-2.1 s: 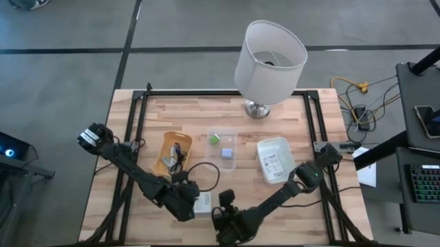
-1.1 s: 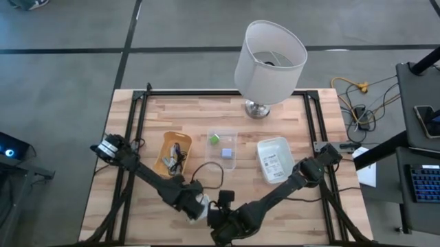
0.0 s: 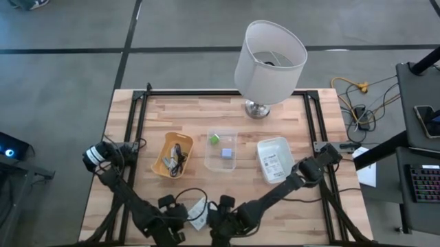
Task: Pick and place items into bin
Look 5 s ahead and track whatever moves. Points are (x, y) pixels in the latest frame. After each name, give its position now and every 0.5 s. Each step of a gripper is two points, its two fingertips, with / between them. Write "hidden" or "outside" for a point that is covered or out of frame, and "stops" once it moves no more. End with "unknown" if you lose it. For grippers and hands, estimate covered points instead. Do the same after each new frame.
small white box: (199, 213) (200, 213) (200, 213) (201, 212) (200, 211) (200, 211) (198, 207) (197, 202) (221, 189) (250, 176) (255, 158)
robot's left gripper: (185, 218)/(186, 221) (189, 211)/(191, 214) (193, 210)/(193, 211) (193, 208)/(194, 208) (191, 207)/(191, 207) (190, 206)/(190, 206) (191, 206)/(191, 206) (196, 205)/(196, 205) (194, 200)/(194, 200) stops
robot's right gripper: (212, 227)/(214, 216) (213, 227)/(216, 216) (213, 225)/(215, 215) (214, 223)/(217, 212) (218, 217)/(218, 206) (215, 212)/(212, 202) (213, 209)/(209, 202) (210, 203)/(209, 202) (230, 196)/(230, 195) (254, 190)/(255, 189) (259, 175)/(260, 175)

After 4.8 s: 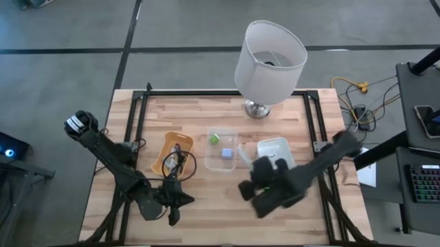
small white box: (247, 158) (267, 158) (273, 158) (274, 161) (274, 163) stops
robot's left gripper: (194, 199)/(194, 200) (194, 200)/(194, 200) (194, 199)/(194, 199) (194, 199)/(194, 199) (197, 196)/(197, 196) (213, 164)/(213, 164) (195, 144)/(195, 144) (175, 138)/(175, 139) (166, 137)/(166, 137) stops
robot's right gripper: (251, 175)/(252, 174) (272, 170)/(272, 170) (276, 168)/(277, 168) (285, 174)/(290, 175) (272, 162)/(278, 158) (263, 152)/(266, 148) (270, 133)/(273, 131) (283, 129)/(285, 127) (288, 129)/(290, 127) (284, 132)/(286, 129) (285, 128)/(288, 125)

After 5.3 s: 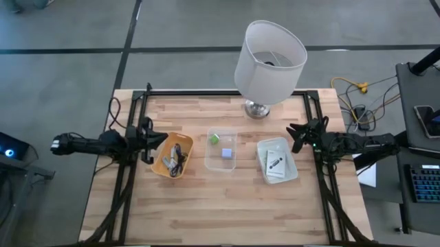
robot's right gripper: (285, 128)/(288, 125) (284, 133)/(287, 129) (286, 145)/(286, 139) (281, 150)/(280, 144) stops

